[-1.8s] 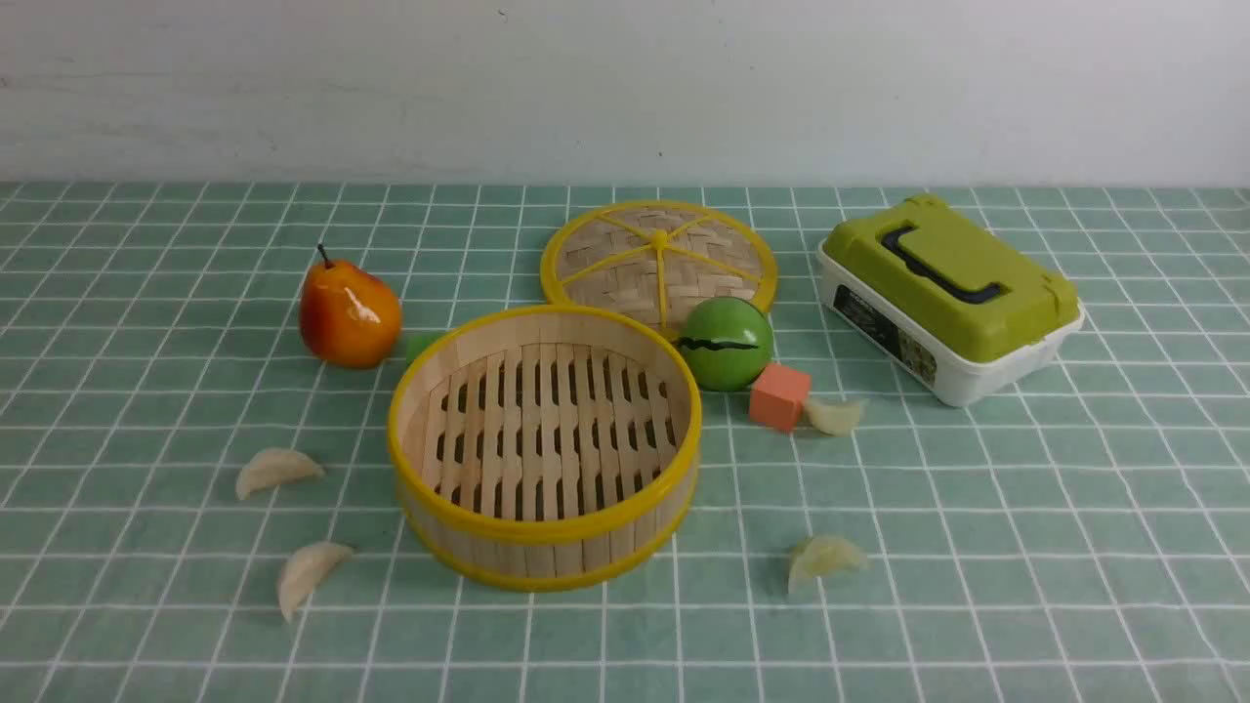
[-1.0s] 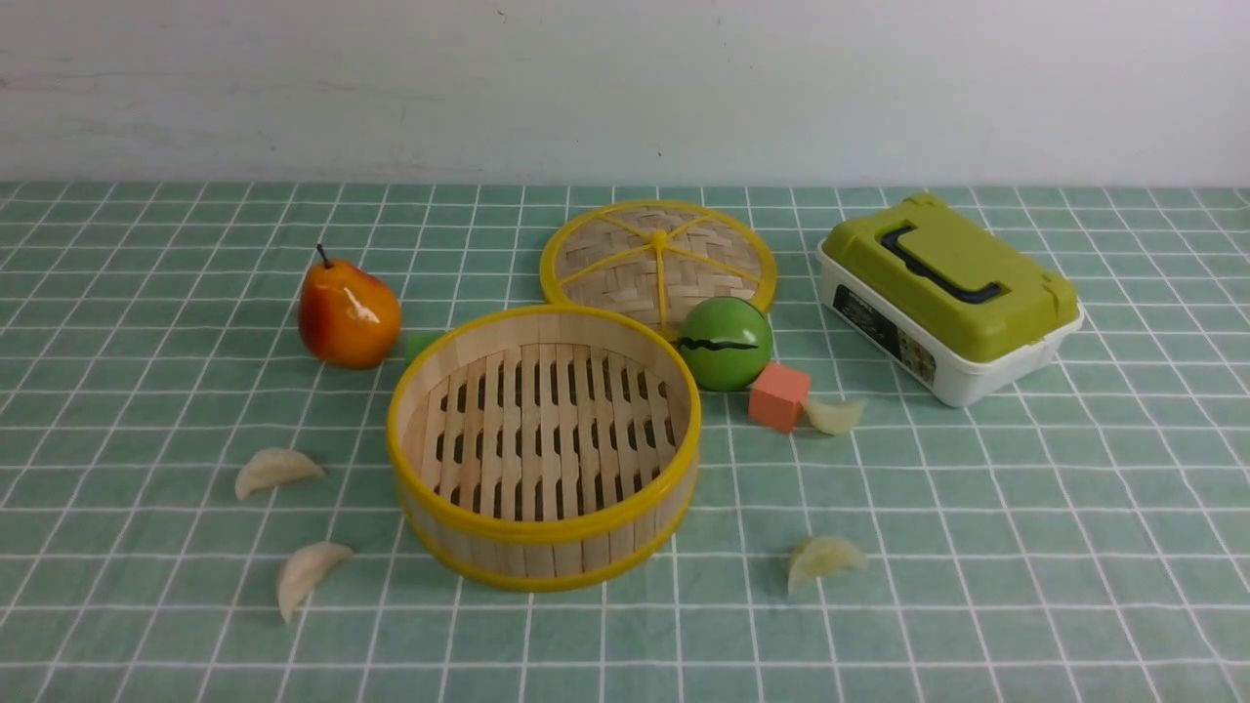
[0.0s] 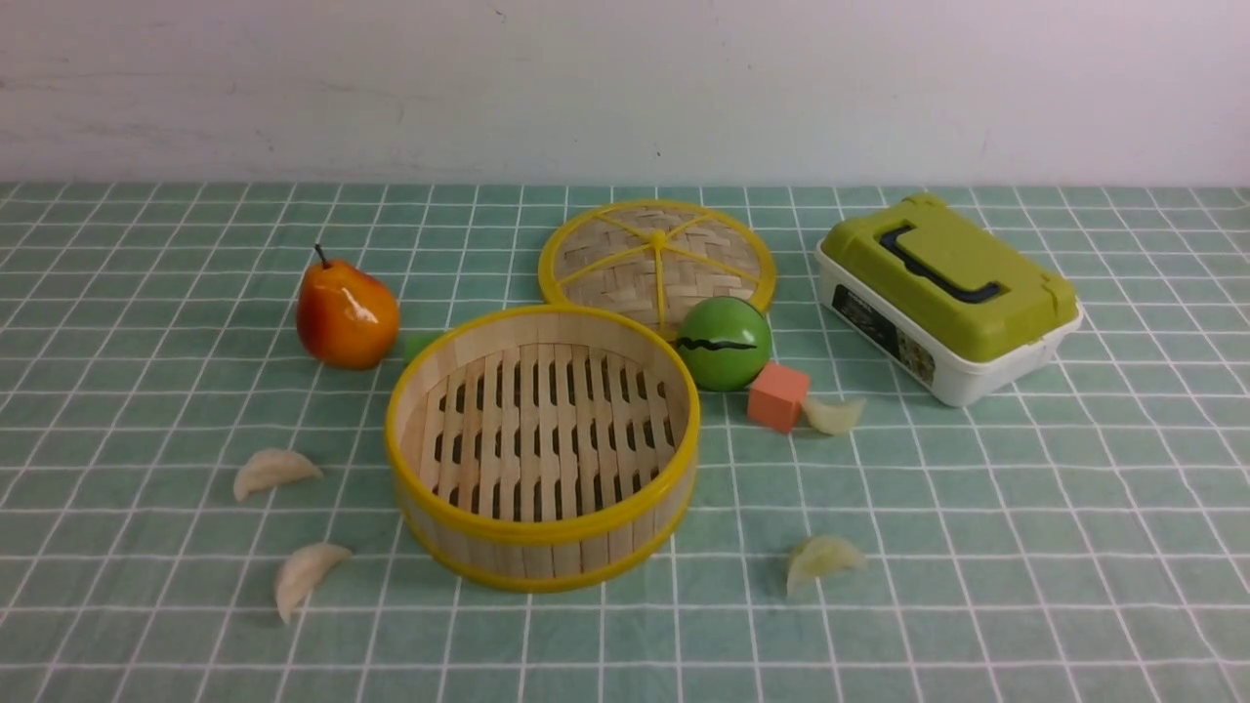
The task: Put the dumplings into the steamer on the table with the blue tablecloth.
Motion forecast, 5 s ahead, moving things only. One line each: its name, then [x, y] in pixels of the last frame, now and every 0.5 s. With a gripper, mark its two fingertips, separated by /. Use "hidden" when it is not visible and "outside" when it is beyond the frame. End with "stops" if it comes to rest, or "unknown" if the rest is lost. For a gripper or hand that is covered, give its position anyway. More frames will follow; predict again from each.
white dumpling: [309, 576] [309, 576] [309, 576] [309, 576] [290, 587] [381, 510] [500, 410] [517, 407] stops
robot's left gripper: outside outside [200, 435]/[201, 435] [280, 506]/[339, 519] [332, 542]/[352, 546] [409, 276]/[431, 274] [536, 370]/[555, 376] [387, 253]/[445, 272] [265, 399]/[312, 424] [296, 465]/[316, 475] [384, 271]/[411, 267]
robot's right gripper: outside outside [1248, 651]/outside [1127, 675]/[1129, 673] [1126, 646]/[1130, 644] [1116, 637]/[1121, 634] [1112, 636]/[1119, 632] [1109, 643]/[1119, 638] [1099, 652]/[1109, 648] [1098, 653]/[1109, 648] [1100, 640]/[1113, 634]

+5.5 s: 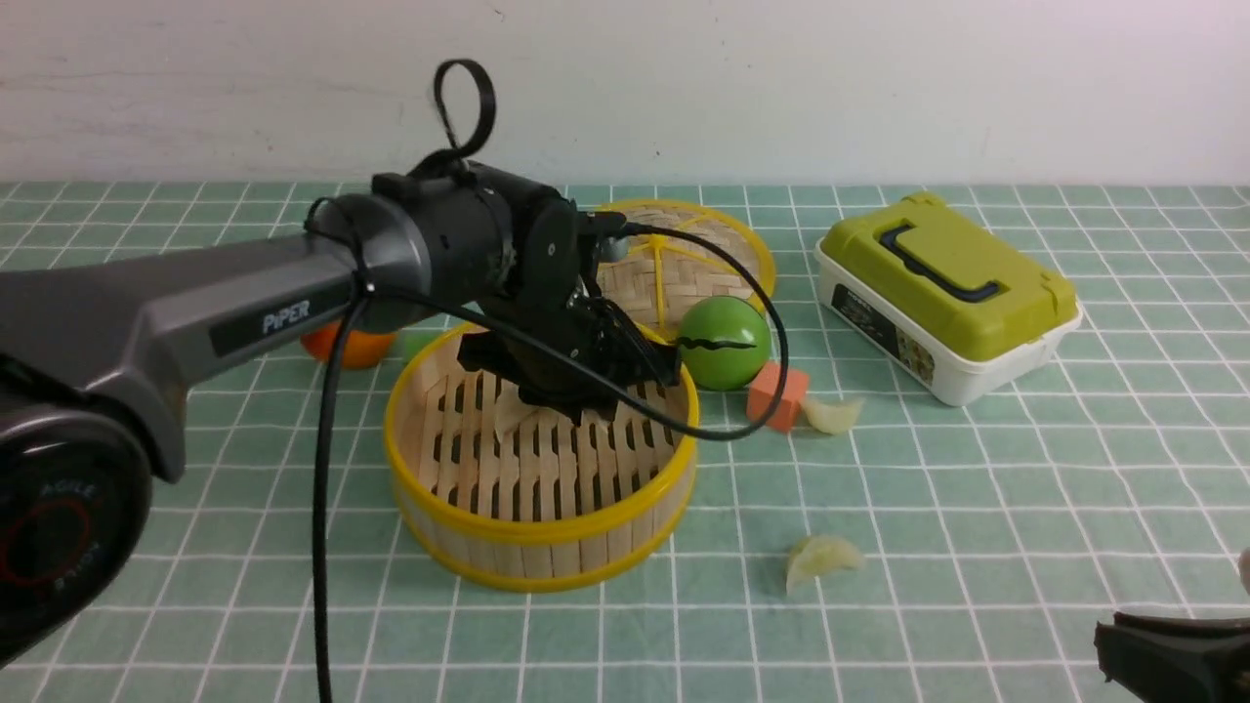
pale green dumpling: [824, 560] [824, 560] [824, 560] [824, 560] [818, 552] [751, 531] [646, 504] [541, 478] [520, 473] stops
robot's left gripper: [618, 390]/[645, 390] [578, 368]/[647, 367] [362, 187]/[379, 187] [118, 667]/[126, 668] [132, 665]/[140, 668] [156, 633]/[167, 635] [160, 628]/[173, 630] [161, 654]/[177, 656] [173, 631]/[191, 633] [175, 616]/[193, 618] [169, 608]/[189, 611]
robot's right gripper: [1100, 649]/[1114, 642] [1070, 642]/[1105, 628] [875, 478]/[923, 445] [793, 564]/[813, 518] [803, 586]/[803, 559] [591, 363]/[615, 360] [507, 469]/[535, 461] [492, 436]/[561, 425] [789, 405]/[831, 373] [828, 441]/[846, 417] [816, 365]/[861, 352]

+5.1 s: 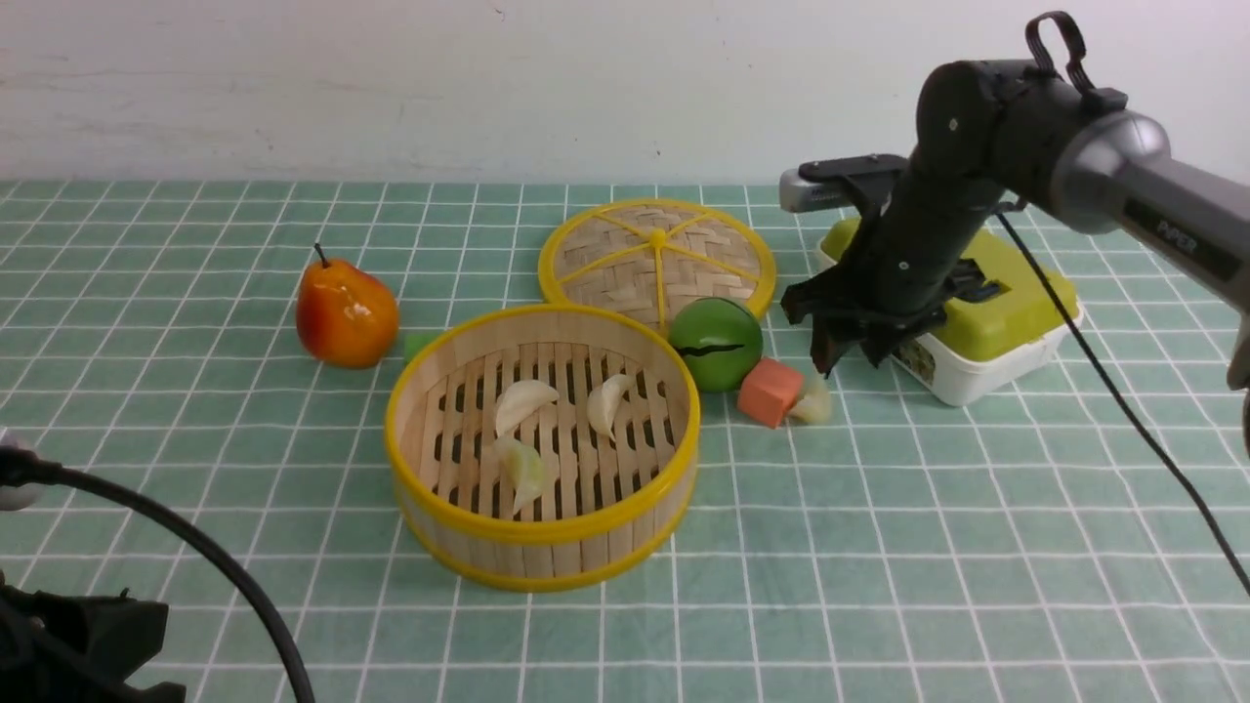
pale green dumpling: [812, 402] [812, 418] [733, 364] [659, 399] [605, 450] stops
robot's left gripper: [169, 607]/[190, 610] [168, 608]/[191, 611] [166, 609]/[192, 613] [173, 615]/[201, 619] [174, 617]/[205, 621] stops
robot's right gripper: [815, 365]/[862, 357] [788, 417]/[822, 419] [754, 341]/[782, 339] [580, 476]/[608, 466] [584, 355]/[638, 336] outside [1123, 531]/[1124, 529] outside outside outside outside

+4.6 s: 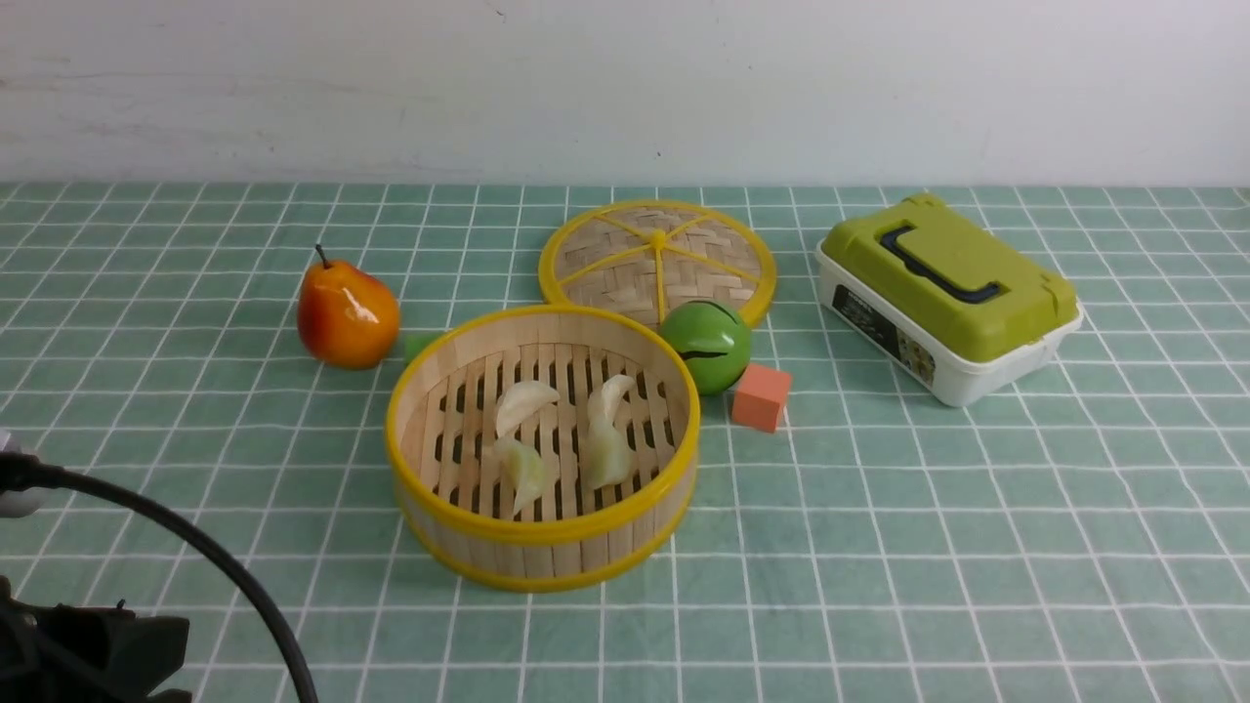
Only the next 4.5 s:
robot's left gripper: [165, 618]/[212, 624] [164, 618]/[213, 625] [162, 617]/[214, 624] outside/[17, 635] outside outside stops

